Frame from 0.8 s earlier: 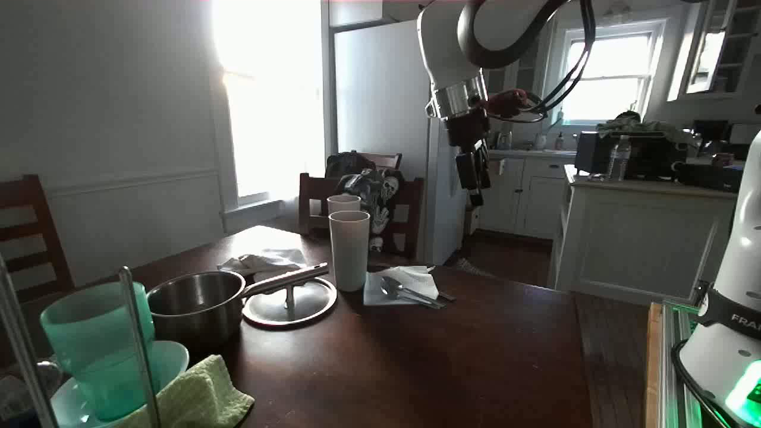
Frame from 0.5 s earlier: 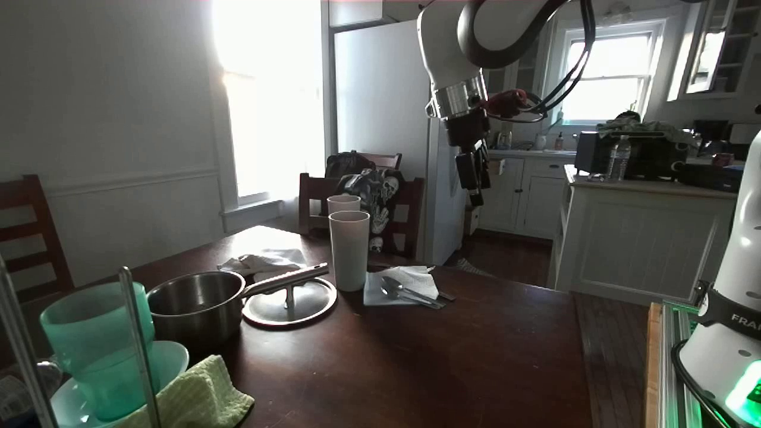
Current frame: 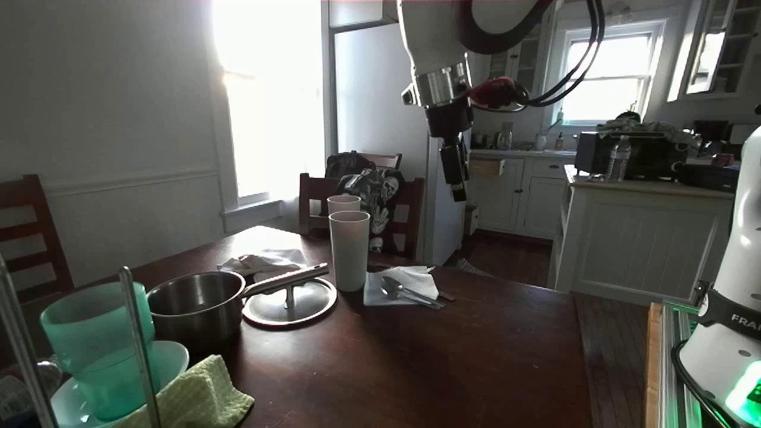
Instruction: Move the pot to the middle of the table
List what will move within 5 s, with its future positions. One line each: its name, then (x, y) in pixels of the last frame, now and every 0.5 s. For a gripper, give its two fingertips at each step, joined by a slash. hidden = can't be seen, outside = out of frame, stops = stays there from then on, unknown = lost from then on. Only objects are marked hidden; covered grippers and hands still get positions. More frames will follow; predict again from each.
gripper: (464, 180)/(461, 199) (395, 167)/(403, 193) (321, 204)/(327, 230) (311, 209)/(316, 235) (307, 223)/(311, 249) (280, 246)/(276, 273) (286, 254)/(281, 282) (281, 267)/(277, 295) (266, 269)/(260, 295) (255, 282)/(250, 301) (249, 294)/(247, 303)

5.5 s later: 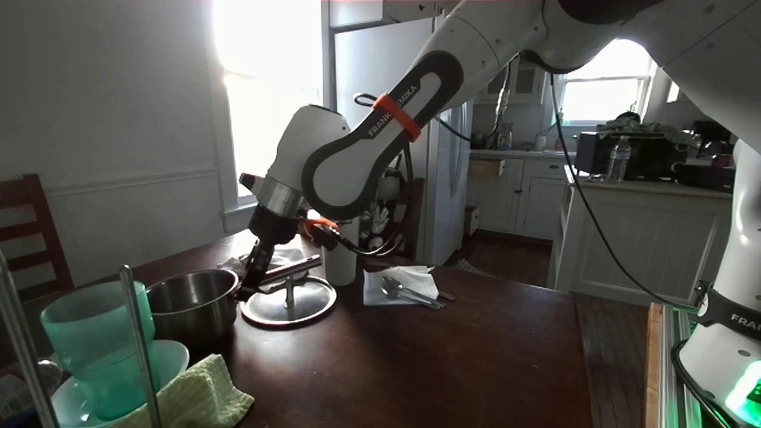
steel pot with long handle: (199, 306) (193, 302) (190, 300) (201, 305) (210, 309) (224, 320) (254, 331) (282, 341) (294, 344) stops
tall white plastic cup: (339, 246) (342, 247) (345, 247) (348, 247) (353, 247) (358, 247) (365, 249) (370, 257) (354, 271) (349, 276) (348, 277)
gripper: (246, 292)/(243, 301) (227, 284)/(224, 293) (232, 284)/(229, 292) (250, 294)/(248, 302) (260, 298)/(257, 306) (272, 309)/(272, 318) (310, 319)/(312, 328) (340, 323)/(345, 332) (345, 303)/(353, 322) (342, 261)/(341, 286) (349, 237)/(333, 257)

